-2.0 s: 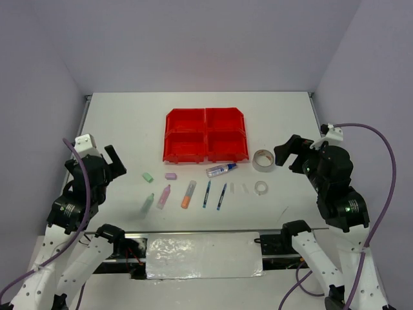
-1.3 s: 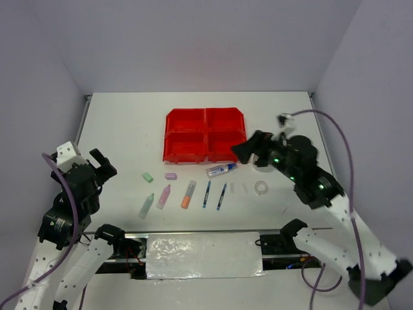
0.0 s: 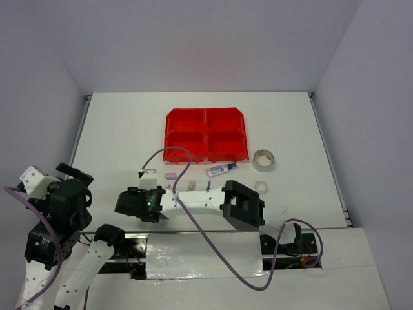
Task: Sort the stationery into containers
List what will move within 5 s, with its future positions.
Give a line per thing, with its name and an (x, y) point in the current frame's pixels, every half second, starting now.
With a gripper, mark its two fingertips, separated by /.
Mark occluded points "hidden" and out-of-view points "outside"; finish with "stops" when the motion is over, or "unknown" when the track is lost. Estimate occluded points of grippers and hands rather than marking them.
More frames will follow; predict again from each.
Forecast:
green highlighter: hidden hidden hidden hidden hidden hidden hidden hidden (194, 176) (209, 183) (207, 187)
robot's left gripper: (56, 190)/(76, 168) (58, 188)/(78, 167) (58, 189)/(78, 167) (58, 189)/(78, 167) (58, 189)/(78, 167) (58, 189)/(78, 167) (58, 187)/(78, 166) (68, 181)/(89, 162) (117, 168)/(137, 155) (133, 176)/(150, 165) (139, 181)/(152, 172)
robot's right gripper: (135, 206)/(153, 205) (135, 207)/(152, 206) (138, 208)/(151, 207) (141, 208)/(151, 207) (145, 210)/(155, 207) (145, 211)/(157, 206) (147, 207)/(153, 204) (155, 204)/(161, 201) (195, 181)/(201, 179) (209, 190)/(215, 187) (208, 193)/(214, 190)

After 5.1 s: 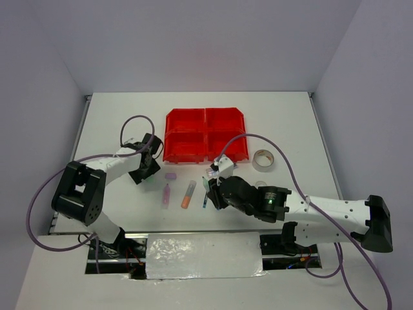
green highlighter: (207, 187) (206, 189) (206, 191) (210, 189) (213, 188) (212, 198) (203, 201) (203, 197) (205, 194) stops
green highlighter cap: (148, 177) (148, 177) hidden hidden (204, 149) (196, 150) (200, 160) (201, 163) stops
robot's left gripper: (140, 181)/(152, 172) (146, 179)/(152, 175) (175, 151)/(182, 147) (199, 153)/(207, 150) (200, 153)/(208, 151) (197, 144)/(199, 150) (202, 156)/(202, 165) (202, 158)/(201, 167) stops
robot's right gripper: (208, 193)/(213, 189) (206, 195)/(212, 191) (207, 196)/(213, 192) (210, 185)/(217, 182) (209, 192)/(214, 188) (208, 204)/(209, 197) (198, 206)/(199, 198) (203, 199)/(204, 191) (202, 196)/(204, 188) stops

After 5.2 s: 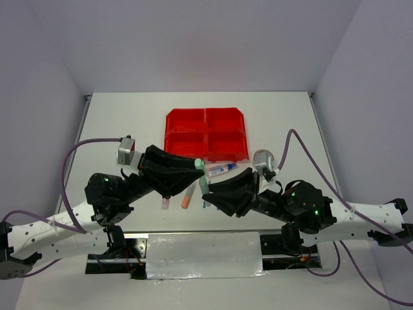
green highlighter cap: (200, 167) (198, 169) (199, 172) (200, 175) (205, 173) (202, 171) (198, 171) (201, 174) (205, 176) (206, 174) (202, 173)
robot's left gripper: (202, 162)/(202, 171) (200, 164)/(200, 172) (202, 166)/(201, 175) (202, 169)/(200, 179) (211, 171)/(207, 191) (210, 170)/(206, 191) (208, 175)/(207, 185) (211, 180)/(208, 191) (215, 182)/(213, 192) (216, 168)/(213, 196) (208, 156)/(209, 186)
robot's right gripper: (201, 193)/(203, 185) (201, 194)/(203, 186) (199, 194)/(201, 186) (201, 195)/(202, 187) (205, 192)/(206, 183) (201, 191)/(203, 182) (197, 191)/(199, 182) (190, 200)/(195, 179) (189, 197)/(192, 182) (190, 194)/(192, 186) (188, 193)/(191, 185)

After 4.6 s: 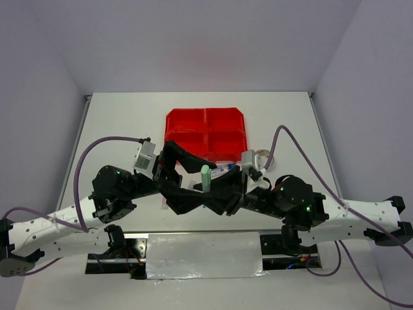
green highlighter: (206, 185) (202, 182) (200, 183) (200, 177) (195, 170) (188, 165) (185, 166) (179, 135) (179, 132) (183, 142) (182, 159)
green highlighter cap: (206, 173) (201, 172) (198, 174) (197, 166) (190, 159) (180, 154) hidden (170, 118) (171, 129) (176, 138) (175, 159)
robot's left gripper: (215, 165)/(213, 195) (205, 152)/(207, 182) (205, 155)/(208, 178) (209, 161)/(210, 171) (204, 152)/(205, 161) (196, 151)/(197, 159) (183, 139)/(194, 146) (114, 132)/(136, 121) (123, 162)/(149, 163) (125, 168)/(150, 168) (136, 175)/(162, 175)
robot's right gripper: (190, 193)/(192, 185) (188, 195)/(190, 186) (187, 196)/(189, 188) (188, 191)/(190, 183) (184, 181)/(187, 172) (180, 178)/(181, 169) (176, 177)/(179, 170) (179, 155)/(183, 149) (185, 141)/(187, 137) (190, 152)/(192, 147) (185, 145)/(193, 128)

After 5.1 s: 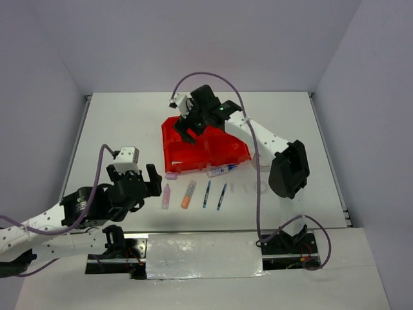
pink highlighter: (166, 196) hidden hidden hidden hidden hidden (144, 176) (142, 178) (140, 180) (139, 181) (142, 184)
robot's left gripper: (137, 176)/(162, 176) (145, 190)/(169, 188) (152, 202)/(171, 201) (156, 198)/(170, 197) (162, 198)/(169, 198) (152, 190)/(159, 189) (139, 179)/(146, 179) (134, 182)/(141, 182) (136, 183)/(143, 183) (139, 183)/(145, 184) (140, 185)/(146, 187)
robot's right gripper: (183, 140)/(193, 123) (191, 133)/(205, 128) (189, 153)/(202, 150) (185, 168)/(195, 166) (184, 171)/(194, 169) (178, 174)/(190, 173) (175, 174)/(183, 175) (174, 162)/(181, 164) (171, 174)/(180, 170) (160, 177)/(168, 167) (164, 182)/(168, 170)

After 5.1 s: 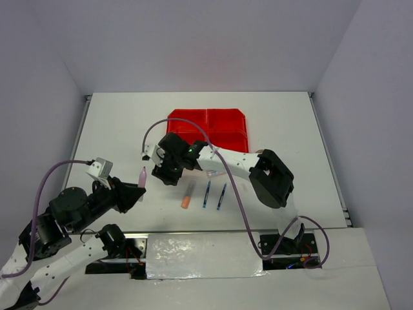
pink highlighter: (142, 184) (128, 183) (111, 180) (109, 180) (109, 180) (110, 180) (110, 180) (119, 179) (132, 179) (157, 181) (176, 182)
purple highlighter cap: hidden hidden (170, 176) (170, 176) (170, 176) (170, 178) (170, 180) (174, 168) (180, 150) (196, 141) (208, 143)
robot's left gripper: (141, 185)/(146, 187) (139, 186)/(145, 188) (111, 182)/(116, 182) (108, 181)/(114, 181) (110, 181)/(115, 181) (110, 181)/(115, 181) (110, 181)/(116, 181) (110, 181)/(116, 181) (115, 181)/(121, 182) (166, 183)/(167, 188) (181, 189)/(178, 195)
robot's right gripper: (166, 183)/(170, 172) (165, 173)/(175, 166) (166, 163)/(176, 169) (176, 165)/(183, 174) (172, 168)/(178, 177) (172, 172)/(178, 180) (171, 174)/(176, 182) (172, 177)/(176, 182) (170, 164)/(176, 167) (201, 133)/(205, 130) (193, 151)/(195, 143)

